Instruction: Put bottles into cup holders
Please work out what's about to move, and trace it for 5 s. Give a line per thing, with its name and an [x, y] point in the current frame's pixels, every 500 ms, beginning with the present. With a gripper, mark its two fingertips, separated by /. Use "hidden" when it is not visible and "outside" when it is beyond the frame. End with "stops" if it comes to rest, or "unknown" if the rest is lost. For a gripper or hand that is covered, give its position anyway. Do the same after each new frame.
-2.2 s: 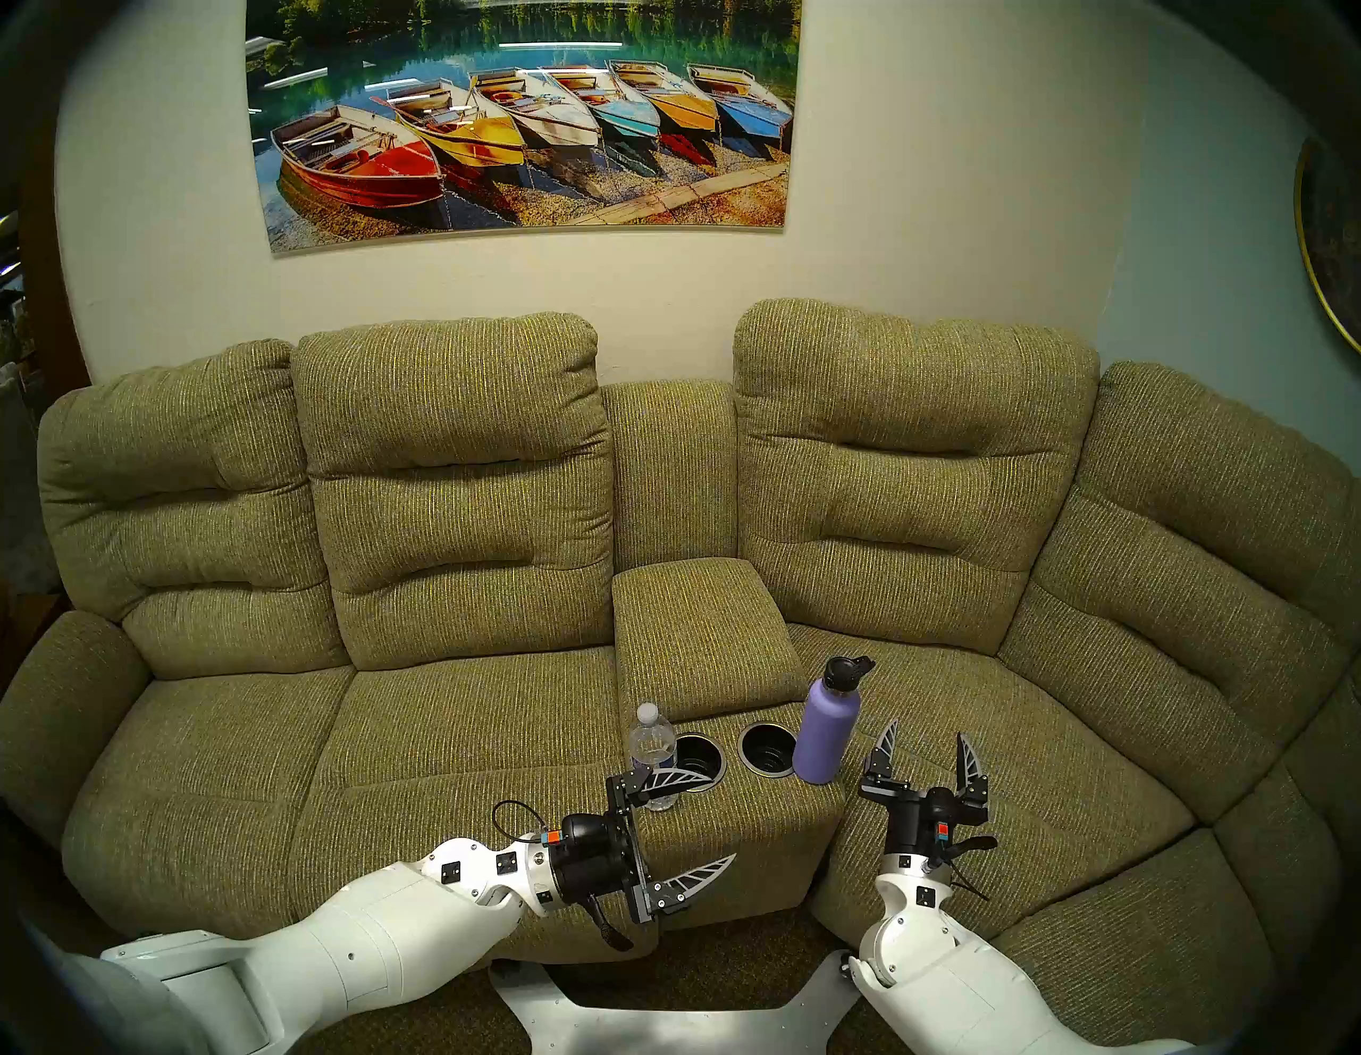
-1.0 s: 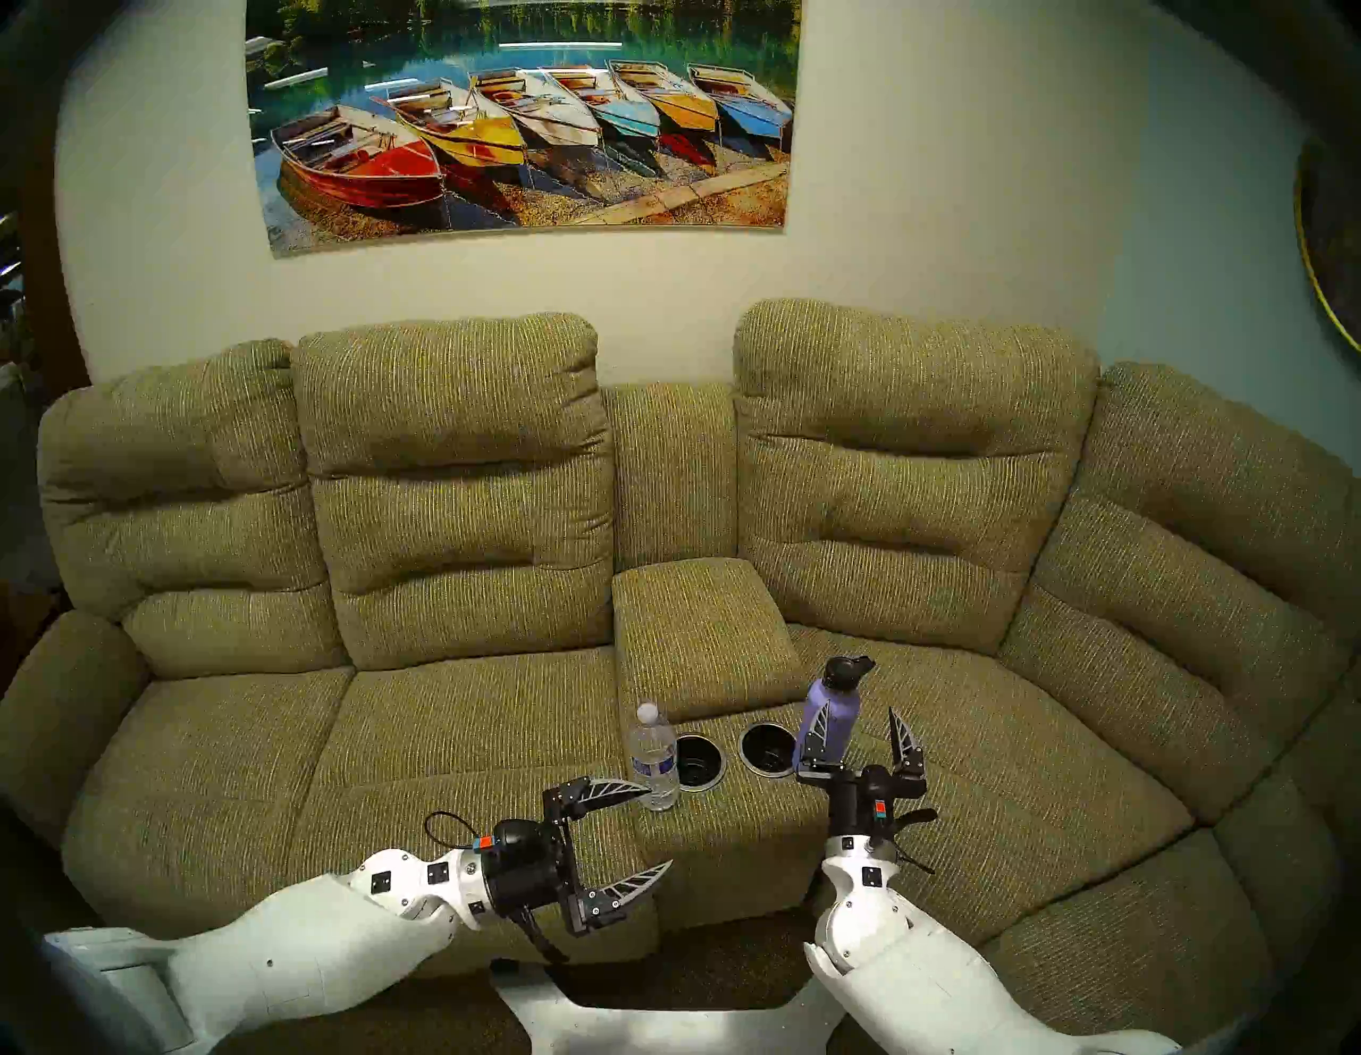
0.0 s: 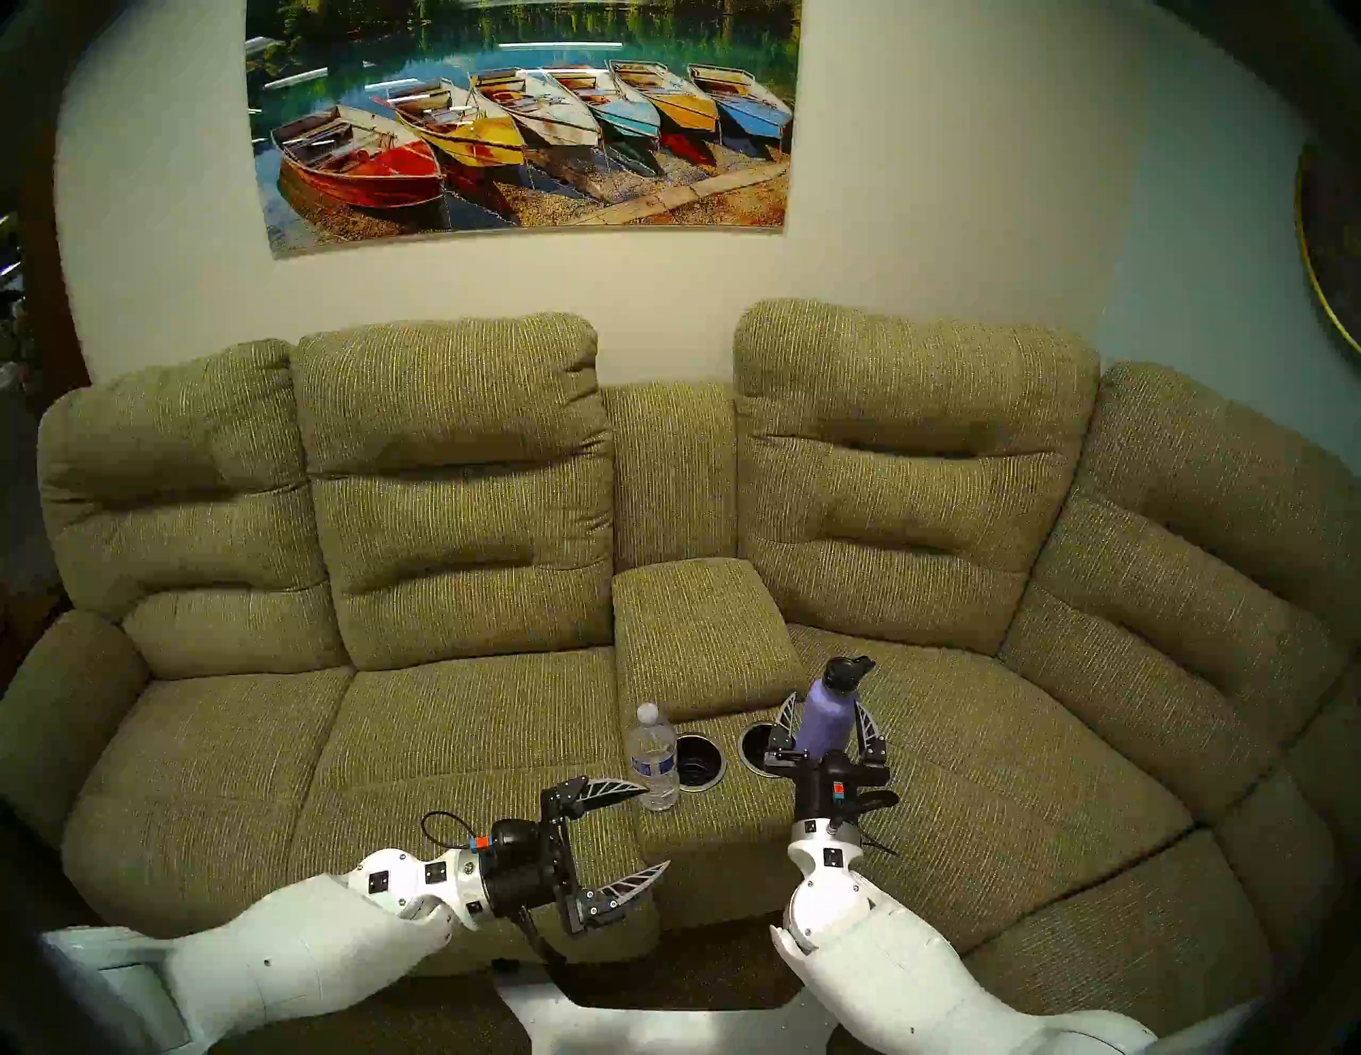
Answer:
purple water bottle: [827, 723] [827, 723] [827, 723] [827, 722] [827, 721] [816, 719] [804, 716] [794, 718] [789, 730] stops
robot's right gripper: [853, 700]/[793, 693] [856, 691]/[798, 681] [872, 676]/[817, 660] [866, 666]/[837, 657] [864, 662]/[842, 650] [858, 669]/[837, 654] [842, 665]/[821, 651] [835, 674]/[814, 660] [835, 684]/[800, 660] [829, 668]/[794, 650] [871, 690]/[820, 666]

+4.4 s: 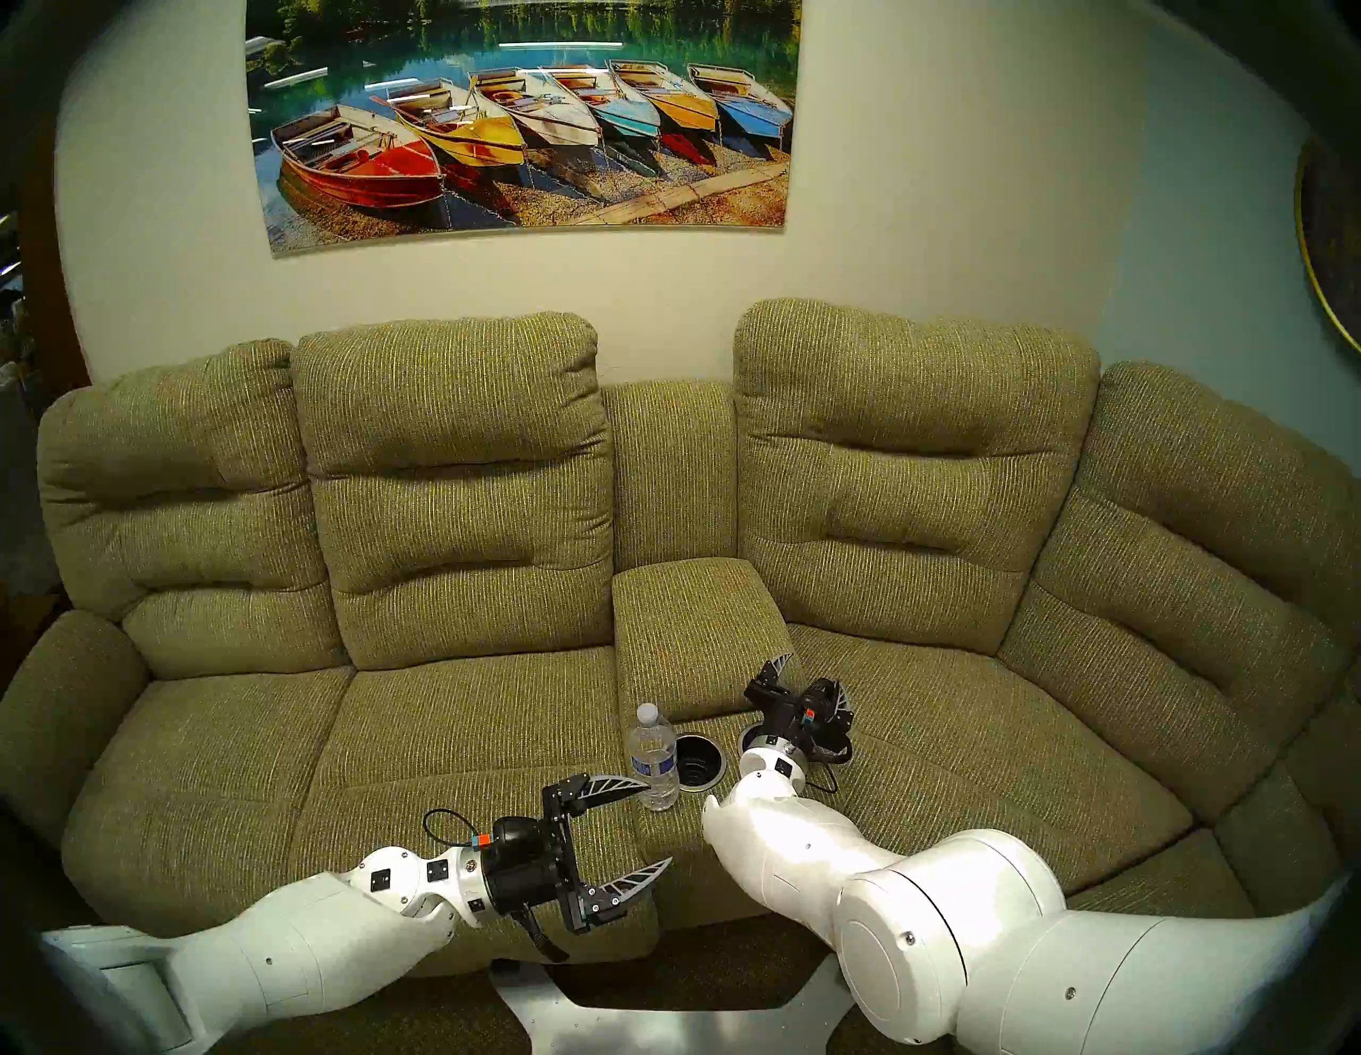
robot's left gripper: [649, 788]/[672, 858] [649, 788]/[672, 858] [649, 790]/[671, 861] [610, 782]/[634, 851] [595, 754]/[619, 812] [615, 721]/[640, 766] [634, 708]/[660, 744] [644, 708]/[670, 737] [663, 719]/[689, 746] [665, 728]/[694, 752] [669, 729]/[695, 750]
robot's right gripper: [825, 673]/[802, 659] [860, 685]/[810, 662] [936, 699]/[883, 671] [973, 714]/[921, 683] [987, 739]/[935, 704] [982, 758]/[930, 723] [982, 763]/[929, 728] [993, 765]/[941, 728] stops

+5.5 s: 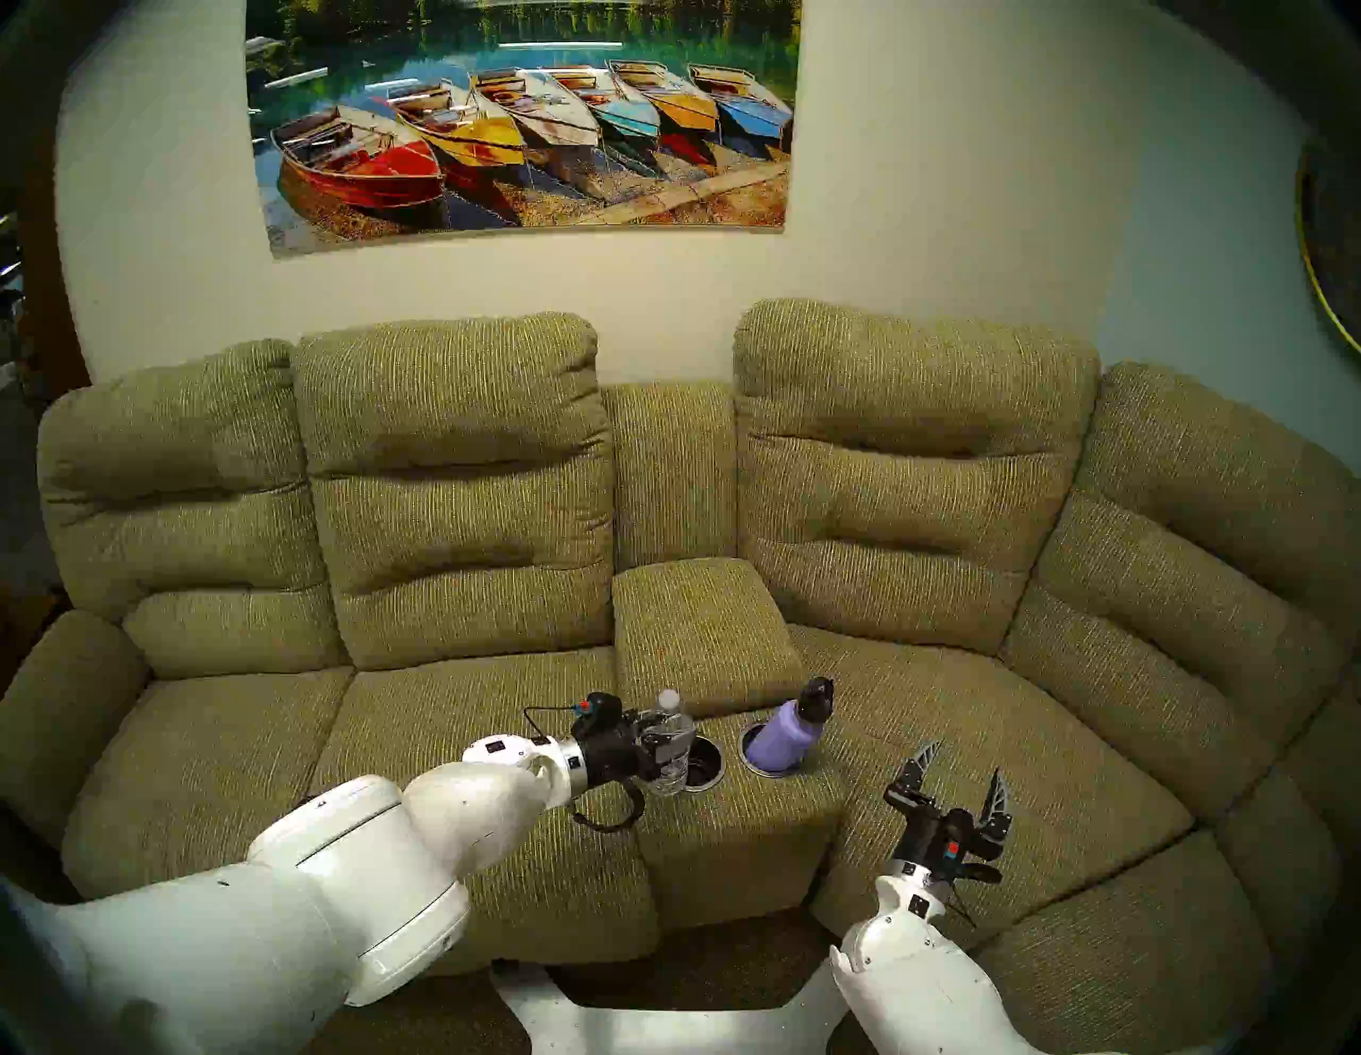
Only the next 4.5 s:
clear plastic bottle: [668, 747] [678, 734] [689, 736] [698, 744] [702, 744] [702, 745] [700, 749] stops
robot's left gripper: [680, 717]/[697, 729] [691, 703]/[710, 714] [700, 709]/[719, 719] [710, 719]/[729, 732] [717, 719]/[735, 734] [716, 718]/[734, 734] [716, 719]/[734, 737] [697, 738]/[720, 762] [669, 735]/[699, 767] [682, 721]/[708, 768]
robot's right gripper: [995, 769]/[940, 738] [991, 776]/[936, 746] [992, 786]/[937, 756] [995, 794]/[940, 764] [998, 797]/[942, 766] [996, 795]/[940, 764] [985, 792]/[930, 762] [981, 794]/[925, 764] [973, 794]/[917, 766] [964, 781]/[906, 757]

